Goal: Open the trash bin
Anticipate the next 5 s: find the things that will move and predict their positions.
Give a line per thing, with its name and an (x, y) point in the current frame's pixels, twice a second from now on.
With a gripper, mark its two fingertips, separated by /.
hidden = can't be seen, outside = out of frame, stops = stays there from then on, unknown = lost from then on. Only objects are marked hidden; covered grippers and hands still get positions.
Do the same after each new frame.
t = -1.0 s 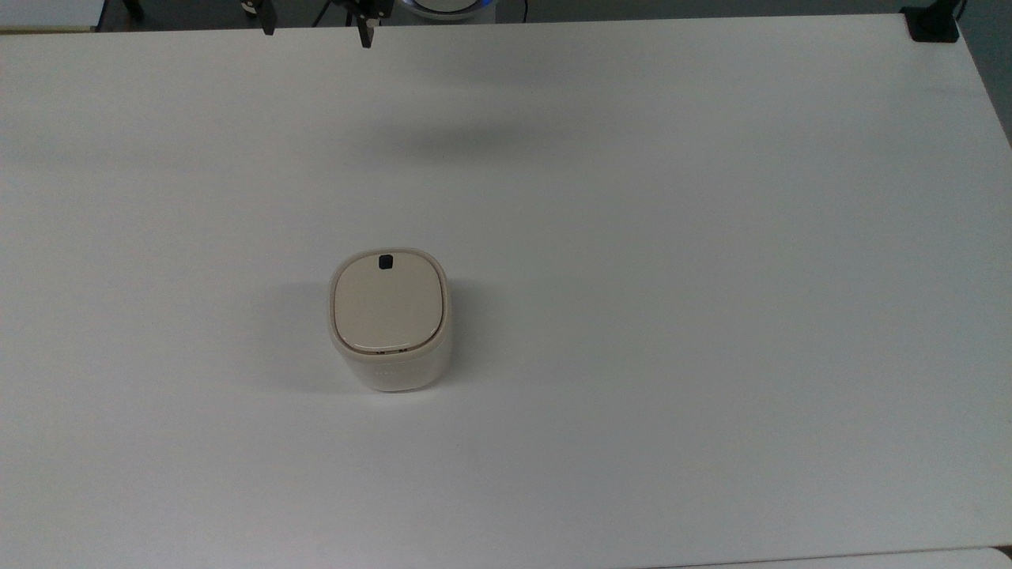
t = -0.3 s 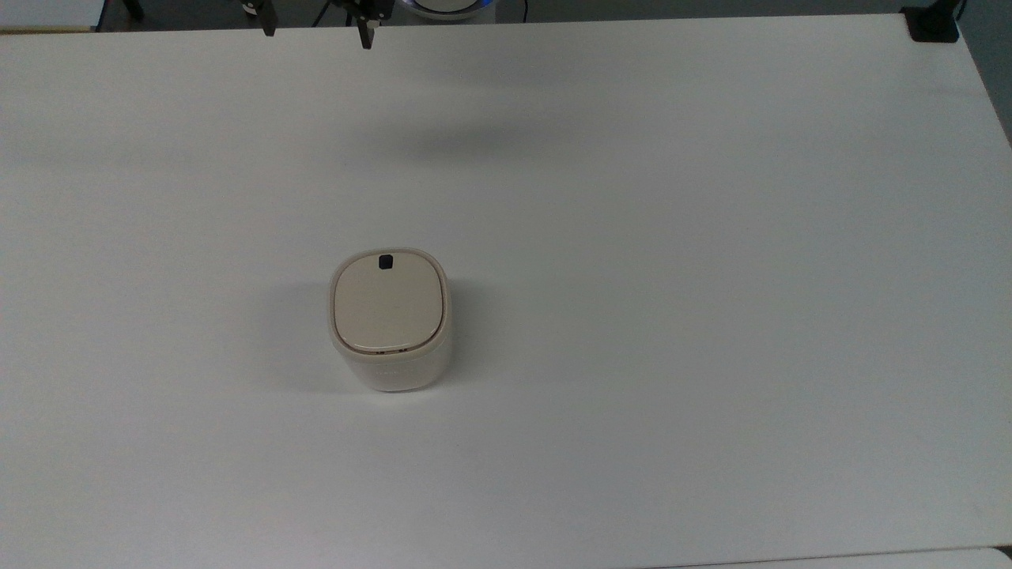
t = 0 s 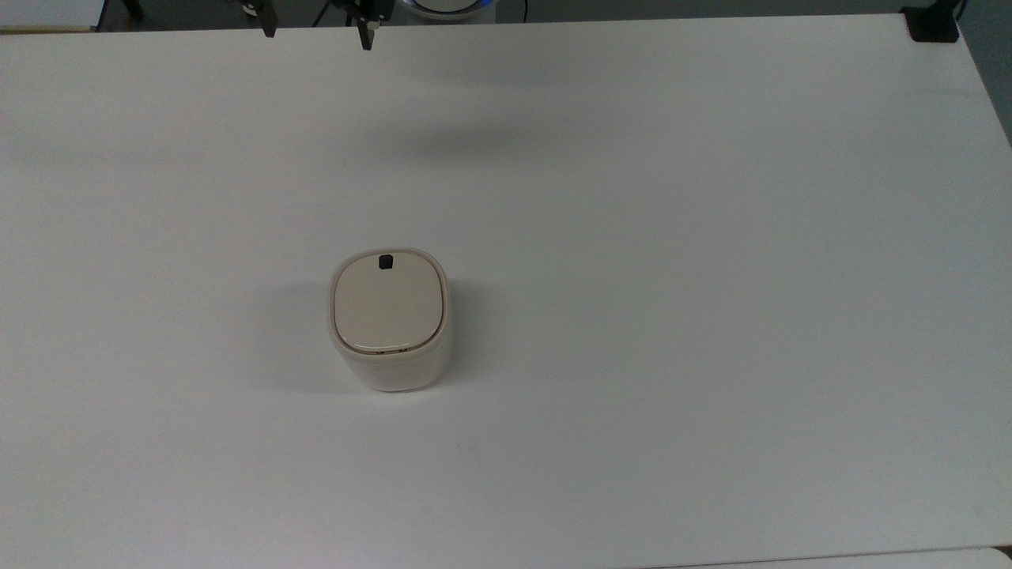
gripper: (279, 37)/(365, 47) (278, 44)/(363, 54) (303, 85)/(325, 85) (316, 185)/(317, 185) (379, 251)/(379, 251) (401, 278)/(402, 278) (401, 281)/(402, 281) (401, 282)/(402, 282) (397, 273)/(398, 272) (372, 150)/(409, 148) (334, 92)/(420, 104)

